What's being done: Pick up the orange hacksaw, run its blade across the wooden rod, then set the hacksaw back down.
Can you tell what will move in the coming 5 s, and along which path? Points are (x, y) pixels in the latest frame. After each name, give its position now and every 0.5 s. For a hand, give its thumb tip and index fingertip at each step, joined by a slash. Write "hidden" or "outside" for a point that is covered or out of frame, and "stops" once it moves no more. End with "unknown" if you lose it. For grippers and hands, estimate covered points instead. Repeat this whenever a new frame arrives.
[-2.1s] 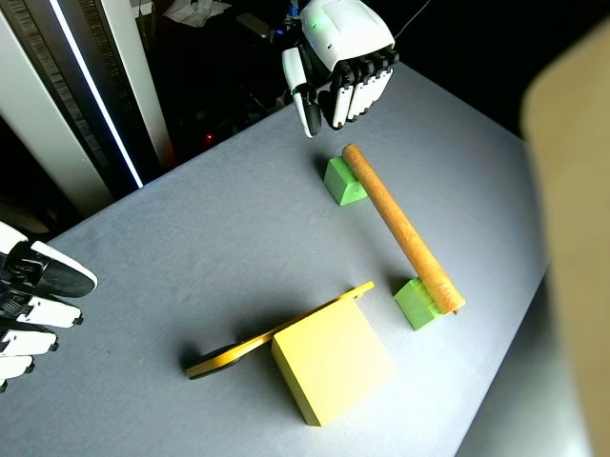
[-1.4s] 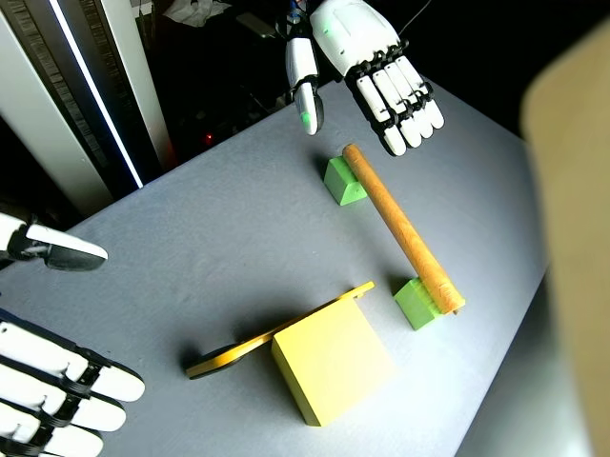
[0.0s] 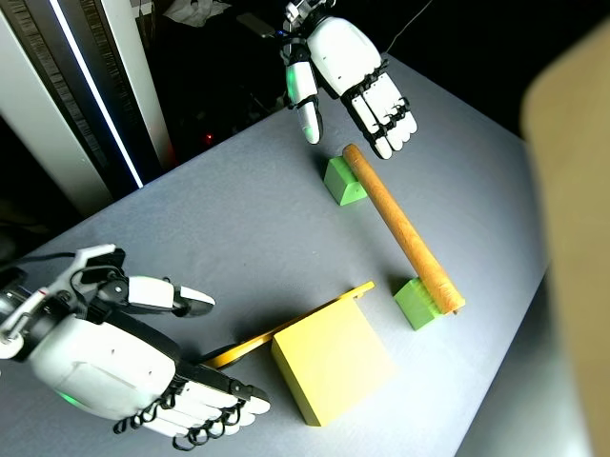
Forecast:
orange hacksaw: (270, 335) (270, 335) (270, 335) (270, 335) (266, 333) (245, 320) (224, 307) (210, 295) (207, 284) (224, 269) (264, 232)
left robot hand: (213, 304)/(268, 406) (220, 308)/(275, 405) (226, 312)/(280, 403) (223, 313)/(277, 399) (222, 315)/(271, 390) (209, 312)/(245, 361) (197, 310)/(220, 331) (188, 299)/(206, 304) (183, 276)/(209, 281) (198, 245)/(238, 254) (234, 204)/(281, 215)
right robot hand: (314, 142)/(386, 157) (308, 143)/(378, 158) (301, 144)/(368, 158) (293, 145)/(358, 161) (286, 147)/(351, 164) (284, 149)/(349, 166) (282, 150)/(346, 168) stops

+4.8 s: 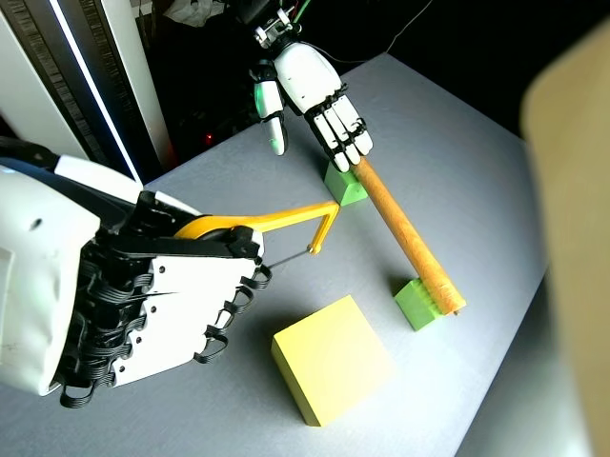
orange hacksaw: (242, 249) (297, 206) (368, 191) (418, 178) (424, 178) (415, 200) (403, 215) (398, 209) (394, 205) (383, 224) (387, 212)
left robot hand: (214, 224)/(255, 233) (264, 175)/(318, 188) (351, 168)/(403, 179) (411, 161)/(459, 168) (419, 164)/(468, 170) (410, 185)/(447, 193) (391, 203)/(424, 213) (381, 203)/(410, 213) (375, 205)/(401, 213) (365, 227)/(391, 232) (368, 213)/(395, 220)

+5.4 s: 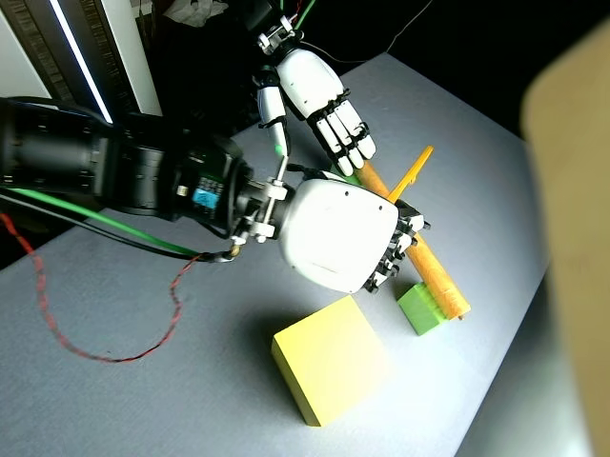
orange hacksaw: (395, 196) (360, 192) (275, 226) (269, 236) (262, 247) (255, 261) (248, 274) (243, 284) (243, 290) stops
left robot hand: (373, 195)/(401, 205) (335, 172)/(384, 184) (264, 214)/(292, 221) (253, 232)/(279, 239) (241, 250)/(265, 260) (225, 267)/(251, 284) (213, 271)/(246, 304) (208, 259)/(240, 316) (192, 257)/(187, 308) (153, 263)/(146, 318) (139, 276)/(135, 321)
right robot hand: (283, 158)/(348, 174) (283, 158)/(348, 174) (285, 158)/(349, 175) (289, 157)/(355, 176) (295, 156)/(365, 178) (304, 152)/(379, 179) (309, 150)/(386, 181) (307, 149)/(375, 176) (309, 150)/(346, 148) (295, 158)/(316, 156) (275, 162)/(295, 162)

